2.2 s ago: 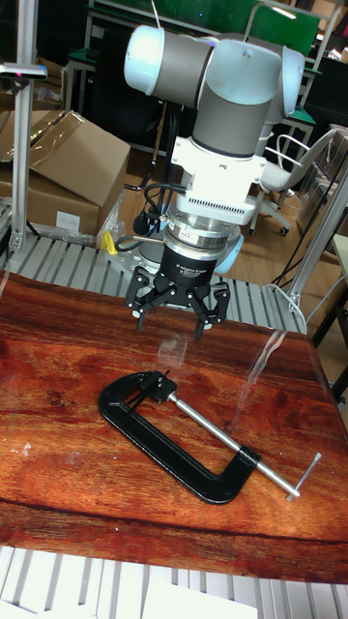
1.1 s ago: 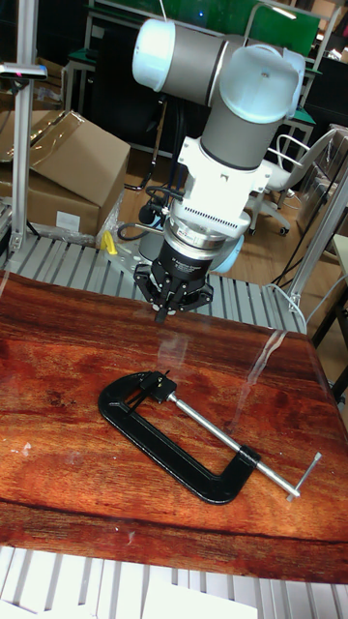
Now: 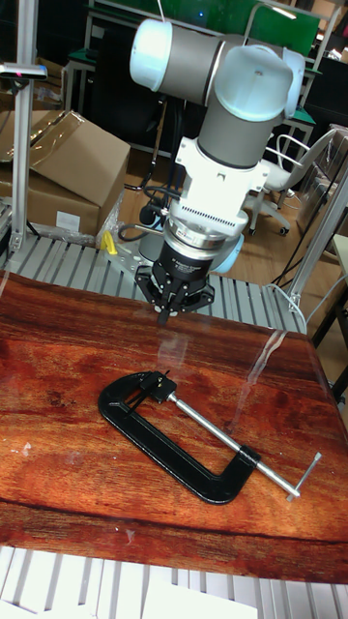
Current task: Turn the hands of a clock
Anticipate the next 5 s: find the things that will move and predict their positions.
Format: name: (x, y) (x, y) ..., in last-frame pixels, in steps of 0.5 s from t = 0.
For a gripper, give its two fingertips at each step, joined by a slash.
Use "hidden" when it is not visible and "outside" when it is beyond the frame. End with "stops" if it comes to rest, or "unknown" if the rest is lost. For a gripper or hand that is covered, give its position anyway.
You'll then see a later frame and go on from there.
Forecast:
black two-finger gripper: (160, 324)/(164, 325) (162, 333)/(167, 334) (163, 344)/(167, 345) (156, 369)/(160, 369) (149, 393)/(153, 394) (144, 409)/(148, 409) (143, 411)/(147, 412) (142, 414)/(146, 414) (139, 415)/(144, 415) (136, 411)/(140, 412) (132, 406)/(137, 406)

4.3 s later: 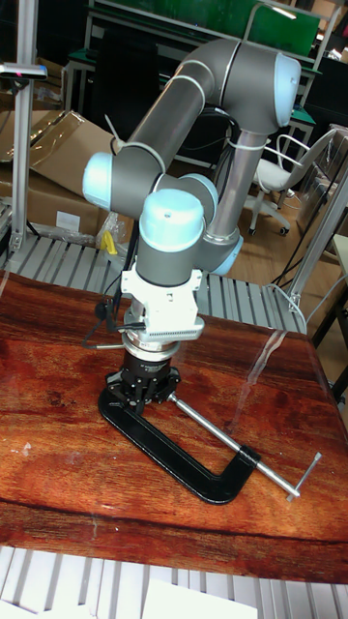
long black clock hand: (148, 393) (145, 391) (143, 390) (143, 389) (142, 388) (142, 388) (142, 388) (141, 386) (140, 383) (140, 382) (140, 379)
black two-finger gripper: (137, 413)/(141, 414) (134, 408)/(138, 409) (132, 405)/(136, 405) (132, 403)/(136, 403) (132, 402)/(136, 402) (130, 407)/(134, 407) (129, 412)/(133, 412) (126, 406)/(130, 406) (123, 400)/(127, 400) (123, 396)/(127, 396) (124, 390)/(128, 390)

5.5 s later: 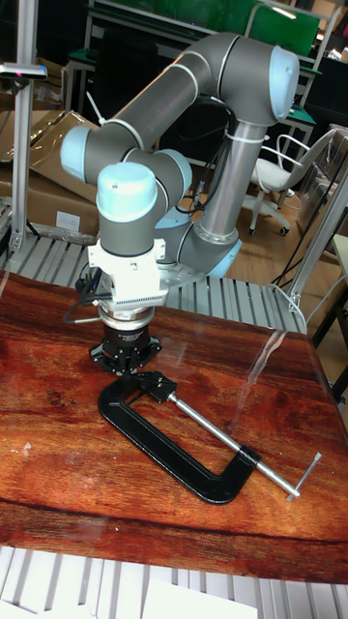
black two-finger gripper: (125, 384)/(129, 384) (123, 382)/(127, 382) (121, 381)/(125, 381) (117, 388)/(121, 388) (115, 393)/(120, 393) (114, 395)/(118, 394) (112, 397)/(116, 396) (110, 395)/(114, 394) (107, 393)/(112, 393) (105, 392)/(110, 391) (112, 384)/(116, 384)

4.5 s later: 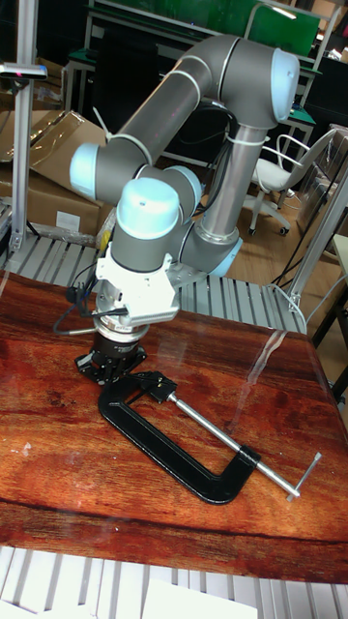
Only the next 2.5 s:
long black clock hand: (140, 376) (142, 375) (144, 373) (145, 371) (148, 370) (149, 369)
black two-finger gripper: (105, 392)/(110, 391) (112, 384)/(116, 384) (118, 377)/(122, 376) (121, 371)/(125, 370) (118, 364)/(122, 364) (116, 361)/(121, 360)

